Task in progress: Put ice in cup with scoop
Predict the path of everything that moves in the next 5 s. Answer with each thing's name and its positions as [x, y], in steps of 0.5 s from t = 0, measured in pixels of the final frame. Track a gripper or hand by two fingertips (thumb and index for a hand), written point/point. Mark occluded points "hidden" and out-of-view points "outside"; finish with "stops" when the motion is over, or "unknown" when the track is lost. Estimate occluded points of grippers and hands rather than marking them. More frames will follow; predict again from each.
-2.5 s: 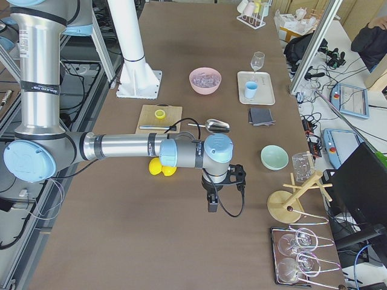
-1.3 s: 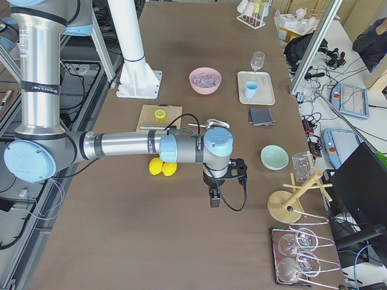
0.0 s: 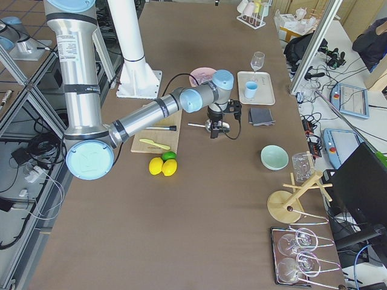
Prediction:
passer-by's hand: outside outside outside outside outside [56, 157]/[59, 161] [55, 144]/[57, 148] [53, 123]/[53, 129] [52, 103]/[49, 109] [51, 83]/[50, 88] [68, 74]/[67, 78]
robot's left gripper: [218, 3]/[216, 8] [221, 12]/[216, 15] [219, 24]/[211, 26] [218, 30]/[209, 30] [217, 38]/[206, 37] [213, 45]/[202, 45] [214, 53]/[202, 55] [212, 60]/[200, 62] [212, 64]/[200, 65] [214, 65]/[202, 67] [218, 68]/[205, 69]
robot's right gripper: [211, 123]/[212, 138] [209, 112]/[211, 126] [210, 114]/[211, 127] [201, 113]/[202, 126] [194, 114]/[195, 126] [193, 117]/[194, 129] [195, 121]/[195, 133] stops

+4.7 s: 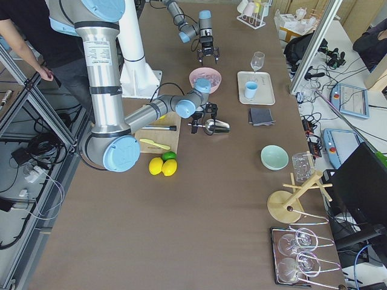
metal scoop: [213, 126] [213, 126] [213, 126] [213, 125] [216, 119] [220, 113] [223, 106] [214, 96] [206, 85] [200, 78] [196, 73]
passer-by's hand: [51, 76]/[51, 80] [77, 73]/[76, 77] outside outside outside outside [79, 97]/[78, 102] [56, 135]/[57, 139] [34, 173]/[35, 177] [21, 194]/[23, 199] outside
robot's right gripper: [194, 121]/[193, 133] [194, 122]/[193, 132] [193, 126]/[193, 129] [193, 125]/[193, 128] [193, 118]/[193, 121] [202, 115]/[204, 117] [205, 118]/[208, 120] [198, 106]/[201, 108] [187, 88]/[189, 90] [178, 79]/[180, 81] [177, 71]/[178, 74]

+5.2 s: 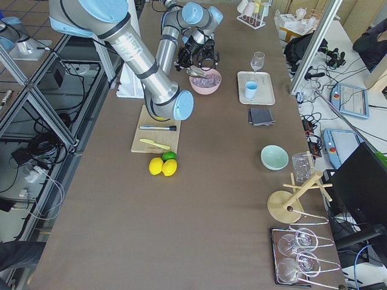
metal scoop: [194, 71] [194, 72] [194, 74] [194, 76] [197, 76] [200, 77] [202, 77] [203, 78] [205, 78] [206, 77] [207, 75]
robot's right gripper: [175, 68]/[177, 71] [174, 70]/[175, 72] [177, 71]/[179, 73] [178, 72]/[180, 74] [179, 73]/[182, 75] [182, 74]/[184, 75] [183, 77]/[185, 79] [185, 79]/[187, 81] [187, 81]/[189, 82] [188, 87]/[191, 89] [190, 88]/[193, 90]

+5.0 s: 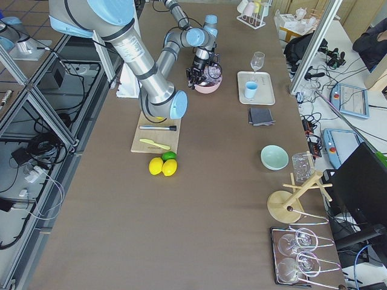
metal scoop: [207, 76] [207, 75] [207, 73] [206, 71] [204, 69] [203, 67] [206, 66] [213, 67] [219, 68] [226, 72] [231, 76]
robot's left gripper: [213, 72]/[201, 71] [213, 72]/[201, 71] [213, 72]/[200, 71] [213, 72]/[200, 71] [213, 72]/[200, 71] [213, 72]/[200, 71] [212, 71]/[200, 70] [212, 70]/[200, 69] [212, 68]/[200, 68] [215, 65]/[203, 65] [220, 55]/[209, 55]
robot's right gripper: [190, 88]/[192, 90] [190, 87]/[193, 89] [191, 88]/[194, 90] [190, 88]/[193, 89] [188, 87]/[191, 88] [187, 84]/[190, 86] [186, 80]/[189, 81] [193, 77]/[195, 79] [199, 77]/[201, 80] [207, 79]/[207, 82] [207, 84]/[208, 86]

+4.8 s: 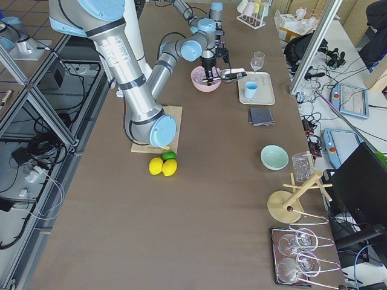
metal scoop: [230, 76] [233, 76] [236, 76] [237, 75] [235, 74] [238, 71] [240, 69] [239, 69] [237, 69] [234, 72] [231, 77]
robot's left gripper: [219, 60]/[207, 59] [221, 47]/[210, 47] [223, 36]/[212, 36] [222, 22]/[212, 23] [221, 12]/[212, 14] [217, 7]/[210, 9] [216, 3]/[212, 5] outside/[212, 3] outside/[210, 2] stops
robot's right gripper: [209, 83]/[209, 85] [206, 82]/[207, 85] [213, 76]/[214, 79] [218, 73]/[218, 75] [215, 71]/[215, 73] [217, 66]/[216, 69] [221, 61]/[220, 64] [219, 61]/[219, 64] [218, 62]/[218, 64] [216, 63]/[216, 66] [209, 76]/[209, 79]

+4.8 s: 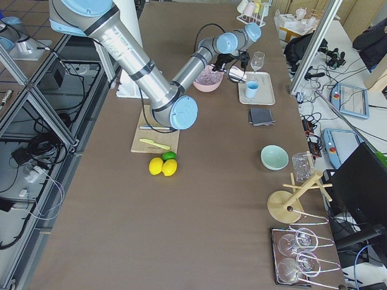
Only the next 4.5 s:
metal scoop: [232, 73] [230, 83] [227, 93] [221, 104] [215, 114] [211, 122] [210, 125] stops
robot's right gripper: [212, 70]/[211, 73] [207, 86]/[207, 88] [205, 96]/[205, 98] [198, 106]/[198, 109] [190, 118]/[190, 121] [189, 125]/[189, 128] [189, 127]/[189, 130] [190, 127]/[189, 130] [190, 124]/[189, 133] [190, 122]/[190, 133]

